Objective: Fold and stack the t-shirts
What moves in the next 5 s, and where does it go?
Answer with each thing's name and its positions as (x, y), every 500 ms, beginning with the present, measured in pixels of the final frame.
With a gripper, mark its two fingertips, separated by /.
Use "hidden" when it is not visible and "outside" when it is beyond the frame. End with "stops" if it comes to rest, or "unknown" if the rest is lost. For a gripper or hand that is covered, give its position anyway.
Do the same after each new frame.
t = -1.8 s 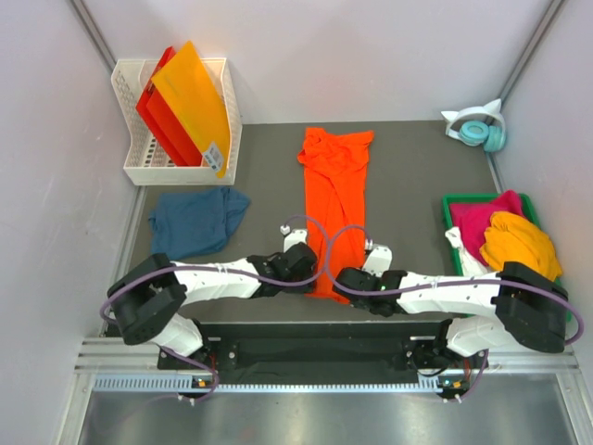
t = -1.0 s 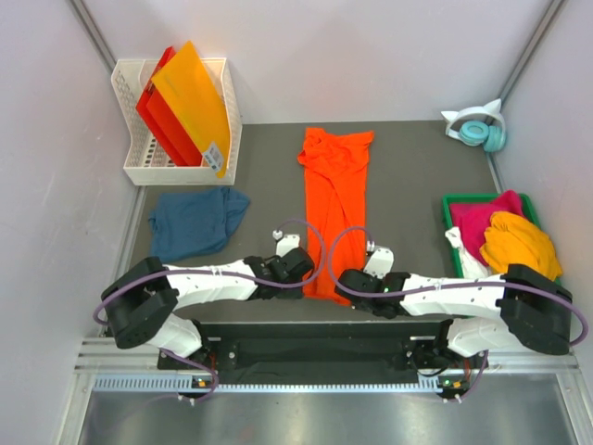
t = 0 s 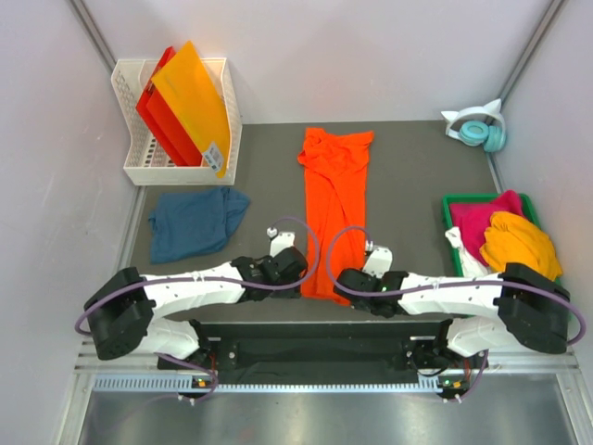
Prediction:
orange t-shirt: (335, 212) (335, 212) (335, 212) (335, 212) (335, 213) (331, 222) (328, 226) (329, 223) (330, 211) (329, 202) (329, 196)
robot's left gripper: (285, 288)/(299, 289) (287, 286)/(302, 288) (292, 287)/(306, 288) (298, 285)/(304, 286) (306, 287)/(306, 287) (293, 307)/(293, 307) (287, 310)/(287, 310) (300, 285)/(300, 285) (303, 266)/(303, 266) (298, 221)/(298, 221) (302, 195)/(302, 195)
robot's right gripper: (358, 298)/(358, 298) (358, 298)/(358, 298) (358, 298)/(358, 298) (358, 297)/(358, 297) (358, 297)/(358, 297) (359, 302)/(359, 302) (358, 306)/(358, 306) (357, 294)/(357, 294) (365, 268)/(365, 268) (361, 223)/(361, 223) (357, 194)/(357, 194)

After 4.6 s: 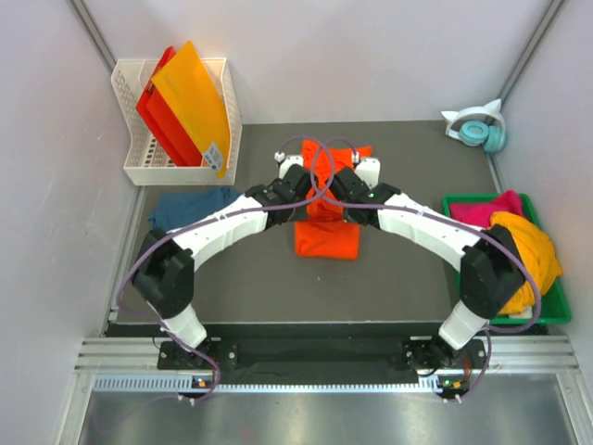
orange t-shirt: (329, 200) (329, 195) (329, 194) (330, 193) (330, 194) (330, 199) (327, 210) (329, 228) (334, 245) stops
robot's left gripper: (298, 213)/(298, 213) (303, 190)/(303, 190) (305, 185)/(306, 185) (293, 183)/(307, 180) (310, 226)/(318, 224) (306, 241)/(313, 240) (308, 259)/(314, 258) (299, 297)/(305, 296) (277, 280)/(291, 280) (277, 284)/(290, 284) (276, 284)/(290, 285)
robot's right gripper: (358, 213)/(358, 213) (356, 190)/(356, 190) (358, 188)/(358, 188) (353, 182)/(358, 183) (347, 235)/(347, 235) (351, 247)/(351, 247) (351, 258)/(351, 258) (342, 292)/(342, 292) (354, 290)/(368, 292) (367, 306)/(381, 308) (357, 297)/(371, 300)

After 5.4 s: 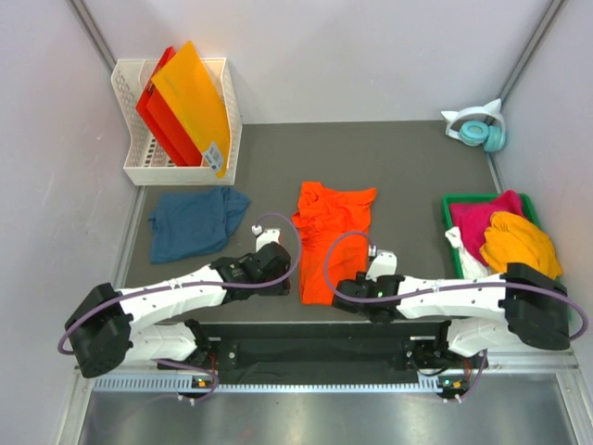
robot's left gripper: (276, 286)/(289, 286) (277, 288)/(290, 288) (282, 292)/(295, 293) (298, 292)/(311, 293) (289, 284)/(303, 285) (294, 287)/(308, 288) (298, 290)/(311, 292) (294, 295)/(305, 296) (301, 296)/(306, 296) (304, 296)/(304, 296) (290, 293)/(290, 293)
robot's right gripper: (360, 300)/(374, 303) (361, 303)/(363, 303) (360, 303)/(360, 303) (360, 303)/(360, 303) (360, 303)/(360, 303) (360, 303)/(360, 303) (360, 303)/(360, 303) (360, 302)/(360, 302) (360, 302)/(360, 302) (360, 302)/(360, 302) (354, 294)/(354, 294)

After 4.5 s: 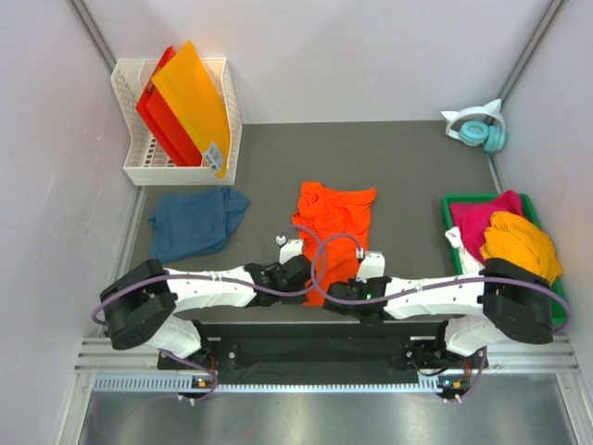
orange t-shirt: (334, 245) (328, 243) (327, 233) (325, 218) (325, 209) stops
robot's left gripper: (303, 297)/(303, 297) (290, 292)/(290, 292) (297, 258)/(297, 258) (294, 207)/(294, 207) (294, 182)/(294, 182) (295, 180)/(295, 180) (293, 182)/(298, 181) (287, 174)/(301, 170) (298, 220)/(308, 218) (297, 223)/(306, 221) (291, 209)/(302, 207)
robot's right gripper: (360, 302)/(360, 302) (354, 293)/(354, 293) (366, 254)/(366, 254) (366, 198)/(366, 198) (359, 174)/(359, 174) (355, 175)/(355, 175) (352, 184)/(360, 185) (346, 185)/(346, 185) (349, 233)/(349, 233) (350, 235)/(351, 235) (336, 189)/(338, 189)

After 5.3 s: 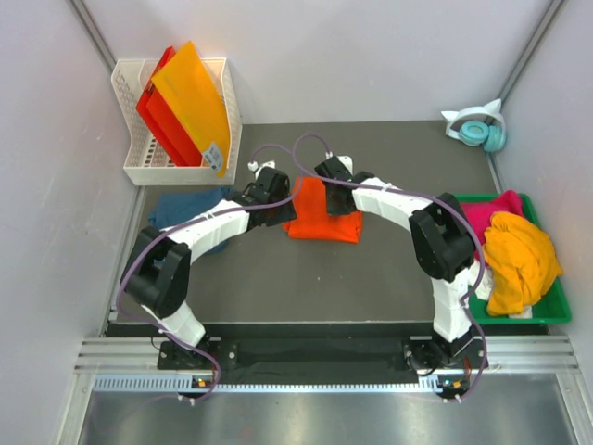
orange t-shirt: (323, 210) (323, 210) (323, 210) (323, 210) (323, 210) (323, 211) (323, 212) (316, 215) (280, 207) (247, 203) (225, 208)
robot's left gripper: (283, 218)/(295, 215) (273, 223)/(287, 216) (268, 214)/(285, 207) (277, 203)/(295, 195) (288, 209)/(305, 202) (296, 213)/(299, 212) (297, 216)/(297, 216) (289, 212)/(289, 212) (274, 188)/(274, 188) (239, 181)/(239, 181) (206, 190)/(206, 190)
robot's right gripper: (337, 212)/(337, 212) (342, 214)/(343, 214) (342, 215)/(342, 215) (342, 215)/(342, 215) (341, 215)/(342, 215) (341, 215)/(342, 215) (341, 215)/(342, 215) (341, 186)/(352, 187) (354, 212)/(365, 213) (357, 215)/(367, 215) (356, 220)/(367, 220)

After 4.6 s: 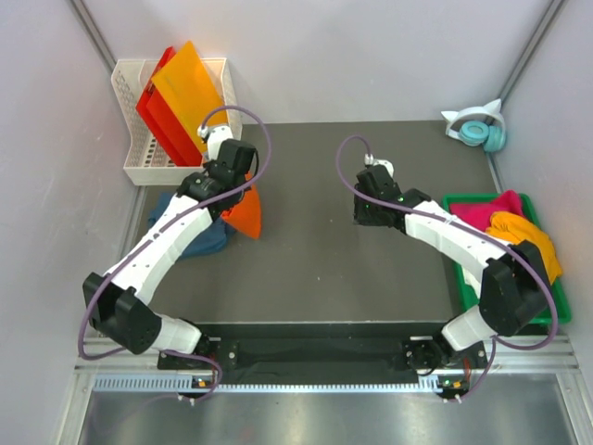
orange t-shirt: (241, 205) (219, 209) (207, 213) (199, 216) (196, 219) (196, 220) (196, 222) (196, 228) stops
robot's left gripper: (231, 183)/(231, 183) (194, 198)/(194, 198) (177, 215)/(177, 215) (165, 223)/(165, 223) (157, 232)/(177, 220) (176, 208)/(194, 194) (206, 236)/(209, 233) (196, 253)/(199, 249) (203, 230)/(212, 220) (239, 241)/(247, 234) (237, 211)/(247, 204)
robot's right gripper: (357, 217)/(367, 218) (357, 220)/(367, 220) (359, 225)/(369, 226) (360, 227)/(369, 228) (360, 237)/(370, 238) (358, 238)/(367, 238) (353, 236)/(363, 237) (343, 237)/(353, 237) (332, 238)/(341, 237) stops

